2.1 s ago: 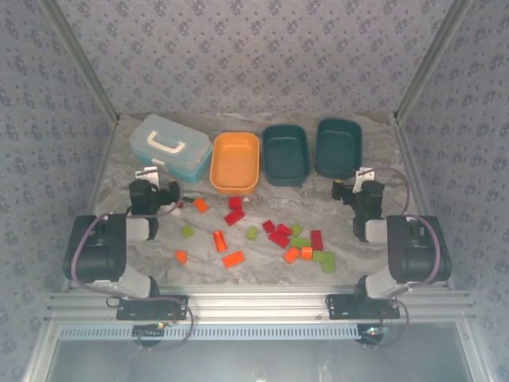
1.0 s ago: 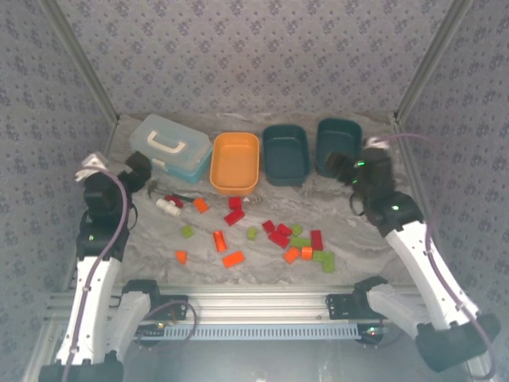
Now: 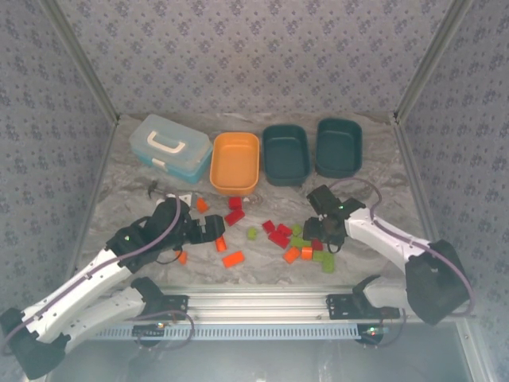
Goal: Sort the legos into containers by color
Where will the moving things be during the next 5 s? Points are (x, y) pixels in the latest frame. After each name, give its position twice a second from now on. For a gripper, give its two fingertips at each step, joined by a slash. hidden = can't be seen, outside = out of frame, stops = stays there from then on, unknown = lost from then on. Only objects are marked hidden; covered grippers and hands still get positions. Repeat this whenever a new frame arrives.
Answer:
long red lego brick: (317, 240) (318, 240) (321, 240) (330, 175) (334, 160) (330, 160) hidden hidden hidden (329, 160) (329, 160)
robot's left gripper: (195, 228)/(220, 224) (195, 228)/(220, 223) (197, 224)/(222, 219) (210, 202)/(234, 194) (217, 177)/(239, 167) (214, 179)/(236, 169) (177, 207)/(203, 194) (163, 235)/(187, 220) (171, 262)/(191, 251) (168, 262)/(190, 249) (174, 262)/(186, 254)
robot's right gripper: (309, 236)/(327, 239) (311, 236)/(324, 238) (315, 235)/(323, 236) (328, 170)/(335, 173) (332, 155)/(339, 158) (325, 159)/(338, 164) (296, 157)/(313, 157) (283, 201)/(298, 197) (268, 215)/(282, 211) stops

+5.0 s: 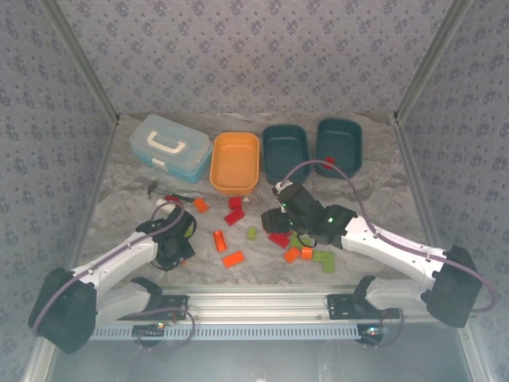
small orange lego brick: (181, 259) (181, 254) (204, 212) (229, 168) (237, 157) hidden (238, 158) stops
robot's left gripper: (174, 262)/(186, 254) (177, 255)/(185, 251) (218, 168)/(226, 165) (232, 156)/(239, 154) (230, 158)/(243, 154) (223, 139)/(246, 132) (218, 203)/(242, 199) (215, 200)/(238, 195) (215, 199)/(238, 193) (217, 196)/(239, 190) (218, 192)/(239, 183)
robot's right gripper: (265, 218)/(280, 214) (264, 219)/(279, 214) (271, 188)/(286, 188) (279, 184)/(294, 186) (286, 193)/(302, 195) (307, 198)/(323, 201) (329, 255)/(344, 262) (321, 265)/(336, 271) (320, 265)/(334, 269) (323, 263)/(332, 265) (308, 204)/(316, 206)

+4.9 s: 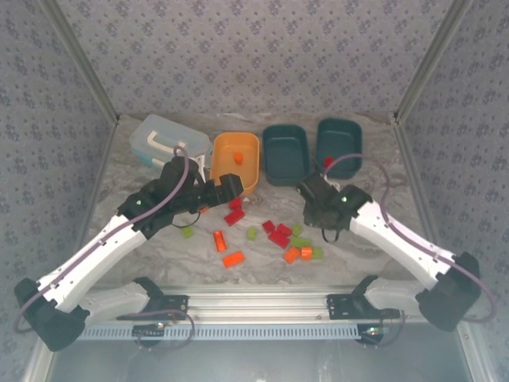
orange lego brick: (200, 205) (200, 205) (200, 205) (200, 205) (200, 205) (200, 205) (200, 205) (200, 205) (205, 198) (225, 166) (231, 167)
robot's left gripper: (219, 193)/(241, 185) (215, 191)/(235, 178) (215, 190)/(235, 177) (203, 196)/(223, 184) (186, 211)/(208, 198) (189, 212)/(208, 199) (193, 210)/(209, 199) (197, 210)/(206, 204) (198, 205)/(205, 201) (223, 164)/(231, 161) (225, 168)/(234, 166)
robot's right gripper: (313, 217)/(321, 219) (284, 155)/(291, 156) (283, 154)/(290, 155) (279, 148)/(290, 150) (263, 161)/(276, 159) (258, 238)/(272, 230) (242, 236)/(259, 226) (242, 235)/(260, 226) (246, 232)/(264, 223) (260, 221)/(279, 215) (263, 221)/(283, 216)

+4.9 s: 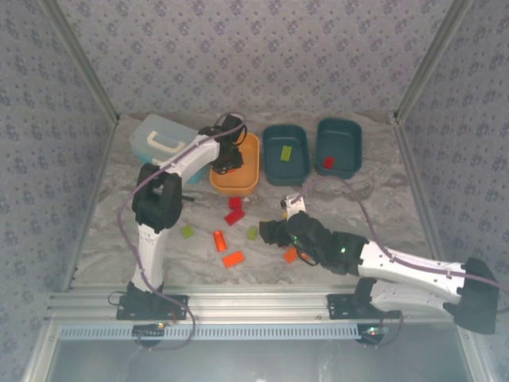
robot's left gripper: (225, 168)/(233, 166) (222, 171)/(238, 167) (186, 176)/(205, 167) (172, 202)/(192, 191) (177, 207)/(196, 196) (189, 206)/(208, 196) (211, 191)/(230, 182) (214, 191)/(233, 182) (206, 200)/(225, 191) (205, 234)/(227, 227) (208, 245)/(225, 238)
robot's right gripper: (263, 222)/(283, 216) (264, 221)/(284, 216) (235, 229)/(253, 221) (245, 231)/(259, 230) (248, 231)/(259, 232) (256, 216)/(261, 217) (291, 153)/(295, 155) (291, 163)/(299, 165) (280, 141)/(298, 143) (262, 254)/(281, 241) (267, 247)/(287, 237)

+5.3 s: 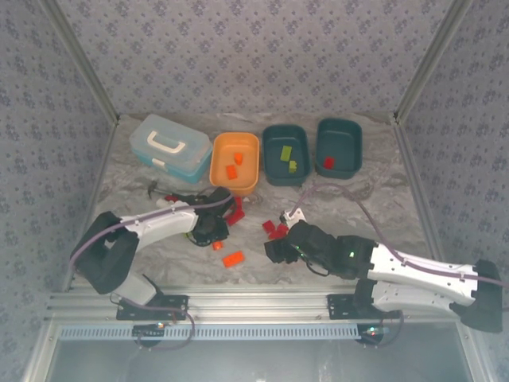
long orange lego brick: (216, 240) (221, 199) (226, 159) (229, 154) stops
small red lego brick: (284, 230) (284, 230) (284, 230) (284, 230) (284, 230) (284, 230) (284, 230) (287, 227) (323, 174) (332, 151) (332, 149)
robot's left gripper: (212, 239)/(219, 237) (215, 163)/(223, 160) (224, 152)/(232, 150) (222, 154)/(237, 151) (211, 144)/(231, 137) (192, 206)/(216, 197) (188, 210)/(211, 201) (191, 209)/(214, 200) (218, 209)/(241, 203) (233, 198)/(256, 192) (229, 195)/(252, 188)
robot's right gripper: (268, 242)/(287, 234) (280, 216)/(301, 214) (269, 215)/(289, 212) (269, 217)/(289, 215) (283, 228)/(299, 225) (276, 227)/(288, 223) (279, 230)/(287, 226) (281, 225)/(286, 223) (318, 167)/(323, 168) (332, 142)/(336, 143) (331, 141)/(336, 144)

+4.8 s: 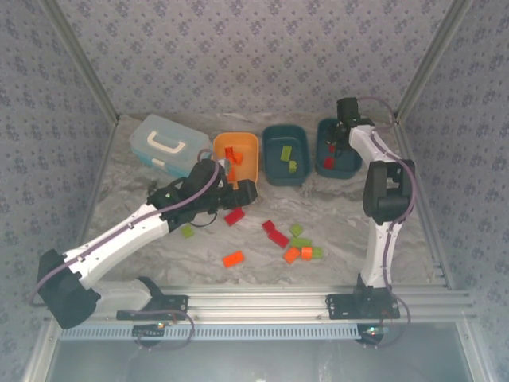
robot's left gripper: (229, 197)/(253, 191) (228, 194)/(252, 188) (213, 195)/(238, 188) (197, 211)/(222, 203) (189, 225)/(211, 216) (176, 241)/(198, 227) (184, 234)/(194, 229) (210, 194)/(216, 191) (275, 148)/(281, 147) (279, 166)/(285, 166) (274, 168)/(287, 167)
robot's right gripper: (332, 140)/(336, 142) (330, 144)/(338, 149) (322, 108)/(338, 114) (284, 212)/(301, 207) (282, 233)/(299, 229) (271, 234)/(287, 229) (267, 234)/(283, 229) (291, 214)/(309, 214) (304, 203)/(321, 205) (305, 203)/(323, 206) (306, 205)/(324, 208)

